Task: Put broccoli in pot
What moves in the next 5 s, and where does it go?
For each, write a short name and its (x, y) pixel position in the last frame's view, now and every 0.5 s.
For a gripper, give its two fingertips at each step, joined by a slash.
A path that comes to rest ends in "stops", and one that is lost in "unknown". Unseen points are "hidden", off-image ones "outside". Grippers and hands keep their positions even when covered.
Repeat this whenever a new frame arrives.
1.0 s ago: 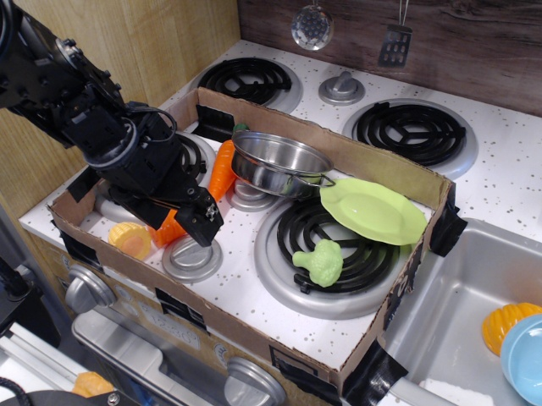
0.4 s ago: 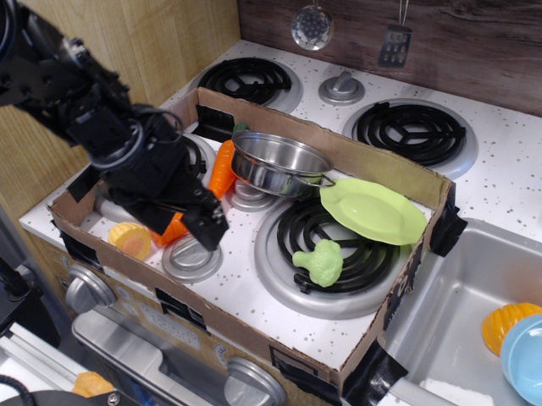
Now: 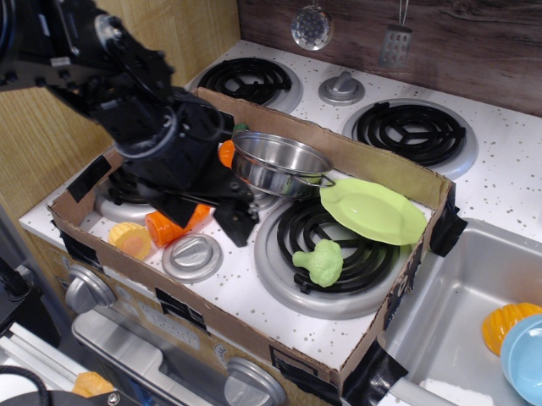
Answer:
light green toy broccoli: (321, 262) (321, 262) (321, 262) (329, 262) (352, 263) (309, 216) (265, 169) (248, 132) (273, 126) (282, 149) (288, 154)
black robot gripper: (183, 225)/(241, 245) (233, 265)/(296, 284) (269, 274)/(333, 293) (290, 273)/(350, 293) (324, 269)/(372, 291) (280, 221)/(327, 243) (235, 173)/(281, 195) (220, 138)/(263, 158) (247, 130)/(290, 151) (250, 118)/(292, 148) (257, 105)/(296, 140)

